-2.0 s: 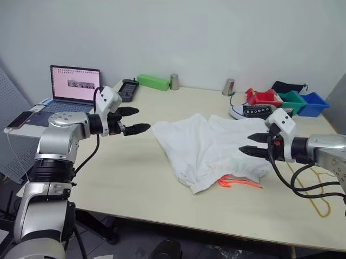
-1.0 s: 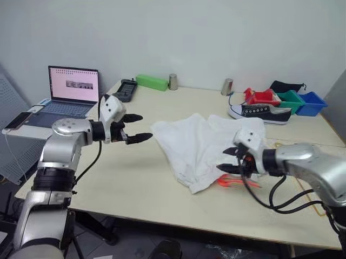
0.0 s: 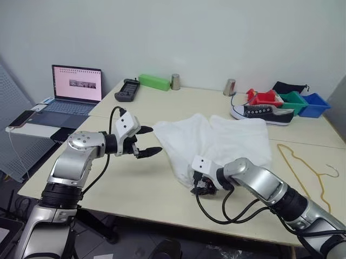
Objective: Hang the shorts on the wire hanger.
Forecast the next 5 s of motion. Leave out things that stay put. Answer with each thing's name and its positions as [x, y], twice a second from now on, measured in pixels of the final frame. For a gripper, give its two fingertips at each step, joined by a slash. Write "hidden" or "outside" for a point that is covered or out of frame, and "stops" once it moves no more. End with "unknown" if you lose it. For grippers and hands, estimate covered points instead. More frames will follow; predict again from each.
white shorts with orange drawstring: [214, 149] [222, 152] [236, 161] [245, 170] [240, 170] [229, 166] [215, 162] [207, 162] [206, 175] stops
yellow wire hanger: [308, 174] [317, 181] [328, 189] [327, 188] [323, 186] [308, 174] [290, 165] [282, 163] stops
black and white sneaker: [262, 114] [271, 117] [282, 120] [282, 119] [279, 118] [263, 113] [244, 109] [239, 108] stops
left gripper: [154, 129]/[163, 148] [152, 130]/[162, 149] [153, 130]/[162, 149] [158, 131]/[167, 150] [168, 131]/[176, 148] [180, 149]/[187, 165] [175, 151]/[181, 164] [163, 159]/[165, 162] [162, 181]/[164, 185] [159, 167]/[163, 180] [155, 178]/[149, 204]
right gripper: [194, 175]/[190, 192] [205, 186]/[204, 189] [249, 203]/[248, 207] [285, 214]/[284, 217] [253, 187]/[264, 215] [232, 163]/[227, 183] [224, 157]/[216, 176] [223, 151]/[215, 169] [223, 152]/[216, 171] [234, 159]/[228, 179] [246, 187]/[248, 212]

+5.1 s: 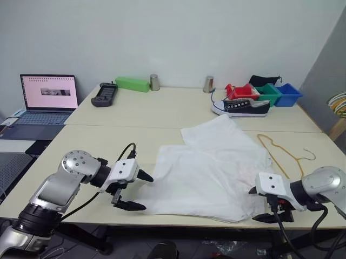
white shorts with orange drawstring: [205, 174] [206, 174] [211, 173] [213, 157] [209, 86] [205, 50] [198, 94] [191, 139] [193, 130] [192, 46] [185, 131]
yellow wire hanger: [284, 162] [285, 162] [290, 164] [294, 165] [298, 166] [298, 166] [297, 165] [296, 165] [300, 168] [303, 168] [276, 159]
black and white sneaker: [241, 107] [242, 107] [246, 108] [249, 109] [251, 106] [250, 105] [249, 107] [249, 109] [253, 111] [254, 109] [236, 106]
left gripper: [154, 181]/[146, 208] [156, 190]/[148, 217] [156, 191]/[153, 206] [154, 173]/[154, 178] [143, 79]/[144, 83] [144, 25]/[145, 29] [142, 92]/[144, 98] [140, 160]/[142, 168] [147, 133]/[148, 136] [138, 32]/[140, 36] [144, 151]/[146, 156]
right gripper: [248, 193]/[252, 219] [248, 200]/[251, 224] [248, 203]/[250, 217] [249, 189]/[250, 195] [247, 99]/[247, 104] [240, 65]/[238, 69] [238, 113]/[237, 117] [235, 161]/[235, 165] [235, 148]/[234, 151] [234, 51]/[232, 55] [227, 140]/[227, 144]

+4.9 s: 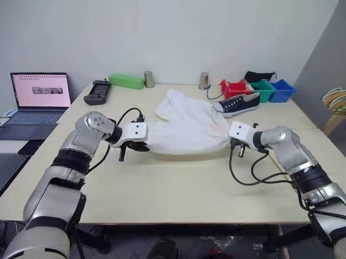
white shorts with orange drawstring: [187, 128] [178, 142] [184, 160] [184, 166] [182, 168] [181, 168] [184, 172] [186, 176] [184, 177] [176, 178] [164, 180]
yellow wire hanger: [275, 158] [281, 161] [291, 163] [295, 166] [296, 166] [295, 166] [299, 168] [304, 171] [302, 170] [286, 162] [268, 153]
black and white sneaker: [236, 106] [239, 108] [246, 109] [250, 110] [251, 110] [250, 110] [253, 111] [257, 112] [255, 112] [240, 109] [222, 106]
left gripper: [148, 145]/[150, 150] [129, 174]/[130, 182] [140, 194]/[138, 203] [143, 189]/[133, 211] [156, 175]/[146, 203] [176, 166]/[172, 193] [176, 165]/[172, 192] [176, 164]/[172, 191] [205, 149]/[203, 176] [226, 140]/[230, 166] [231, 139]/[238, 164]
right gripper: [229, 138]/[229, 141] [219, 150]/[219, 154] [226, 173]/[228, 179] [228, 178]/[232, 197] [231, 173]/[234, 193] [237, 178]/[238, 187] [240, 189]/[243, 201] [244, 200]/[248, 215] [269, 174]/[261, 187] [293, 167]/[278, 174] [296, 166]/[281, 172]

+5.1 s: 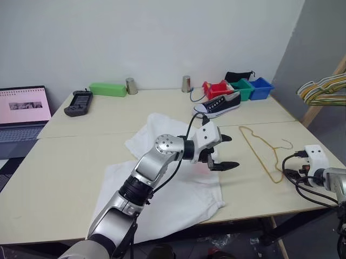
white shorts with orange drawstring: [162, 180] [163, 180] [164, 180] [165, 180] [165, 180] [167, 181] [173, 179] [188, 177] stops
yellow wire hanger: [264, 151] [264, 151] [266, 151] [267, 152] [263, 140] [224, 96] [174, 120] [165, 117] [169, 116] [170, 117] [183, 116]
black and white sneaker: [218, 106] [218, 106] [220, 106] [220, 106] [220, 106] [224, 106] [240, 109] [264, 112] stops
left gripper: [232, 139]/[240, 164] [231, 141]/[238, 166] [231, 140]/[238, 166] [228, 140]/[236, 165] [216, 127]/[225, 149] [169, 87]/[184, 105] [141, 92]/[153, 114] [143, 120]/[149, 140] [145, 130]/[149, 141] [146, 135]/[148, 139] [155, 127]/[156, 130]
right gripper: [296, 166]/[282, 171] [288, 165]/[276, 170] [278, 163]/[269, 166] [273, 169]/[271, 171] [266, 157]/[265, 159] [235, 116]/[233, 119] [200, 129]/[199, 131] [197, 119]/[197, 121] [201, 115]/[201, 117] [203, 114]/[203, 116] [211, 112]/[209, 127]

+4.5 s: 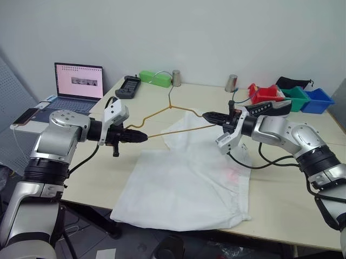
white shorts with orange drawstring: [188, 177] [188, 177] [187, 177] [185, 177] [185, 177] [185, 177] [185, 177] [180, 178] [176, 178] [174, 179] [173, 177]
yellow wire hanger: [170, 117] [183, 116] [195, 117] [200, 122] [200, 123] [199, 120] [229, 129] [281, 183] [277, 200] [264, 196] [245, 184]
black and white sneaker: [263, 112] [263, 112] [262, 112] [260, 112] [259, 112] [259, 112] [259, 112] [249, 111] [245, 111] stops
left gripper: [146, 135]/[148, 139] [155, 127]/[156, 130] [167, 119]/[167, 122] [174, 118]/[174, 121] [174, 117]/[174, 123] [176, 113]/[175, 124] [171, 79]/[181, 109] [181, 130]/[194, 151] [181, 129]/[195, 150] [180, 128]/[193, 150] [179, 127]/[191, 149]
right gripper: [203, 114]/[203, 116] [211, 112]/[209, 127] [221, 110]/[216, 134] [227, 115]/[223, 131] [228, 122]/[227, 129] [228, 125]/[228, 128] [254, 148]/[253, 151] [292, 220]/[292, 223] [286, 242]/[286, 246] [271, 237]/[271, 240] [247, 222]/[247, 224]

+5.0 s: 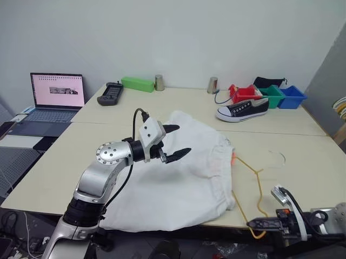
white shorts with orange drawstring: [172, 178] [177, 175] [181, 172] [184, 159] [175, 156] [168, 157] [162, 159] [161, 160] [160, 167] [152, 170] [148, 174]
yellow wire hanger: [245, 185] [243, 174] [241, 163] [234, 122] [204, 111] [189, 112] [184, 113] [184, 114] [186, 123] [170, 124] [162, 117]
black and white sneaker: [243, 110] [249, 111] [254, 112] [257, 112] [263, 112] [263, 112] [257, 111] [253, 110] [247, 109] [238, 108] [237, 107]
left gripper: [180, 127]/[191, 149] [179, 125]/[190, 148] [178, 124]/[189, 146] [174, 108]/[183, 132] [164, 78]/[166, 106] [165, 96]/[161, 119] [162, 105]/[160, 113] [162, 106]/[162, 110] [161, 120]/[161, 123] [145, 133]/[145, 136] [137, 133]/[137, 135]
right gripper: [247, 223]/[247, 226] [242, 205]/[242, 208] [236, 187]/[236, 190] [237, 156]/[237, 158] [226, 132]/[225, 135] [212, 129]/[211, 132] [209, 127]/[208, 130] [210, 125]/[207, 132] [221, 126]/[210, 141] [214, 144]/[203, 151] [187, 150]/[185, 152]

